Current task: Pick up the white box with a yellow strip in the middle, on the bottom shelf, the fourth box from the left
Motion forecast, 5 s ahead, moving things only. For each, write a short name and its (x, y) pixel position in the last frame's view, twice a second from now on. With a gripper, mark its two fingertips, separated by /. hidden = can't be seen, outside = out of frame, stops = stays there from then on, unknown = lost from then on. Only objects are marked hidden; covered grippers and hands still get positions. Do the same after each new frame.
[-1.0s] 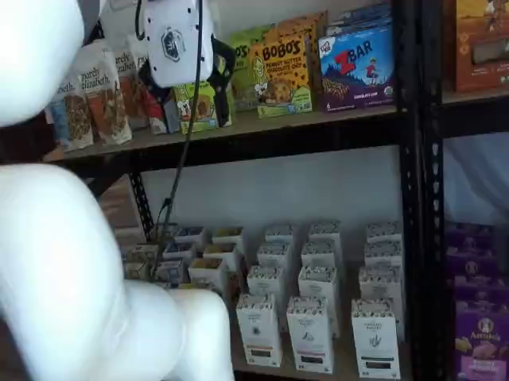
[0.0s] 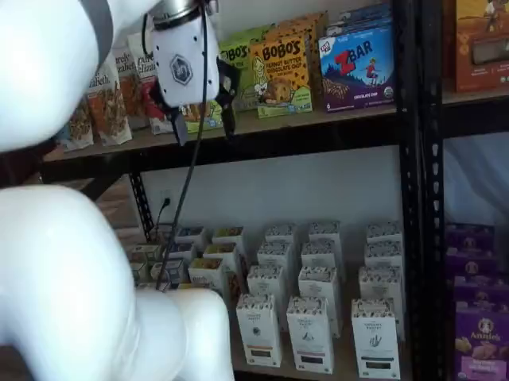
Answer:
gripper: (185, 134)/(229, 128) (194, 159)/(235, 154) (198, 182)/(237, 177) (200, 206)/(236, 203) (204, 224)/(239, 223) (211, 240)/(245, 239) (212, 254)/(244, 253) (211, 262)/(242, 261) (217, 263)/(247, 261) (220, 274)/(248, 274) (224, 283)/(252, 283)

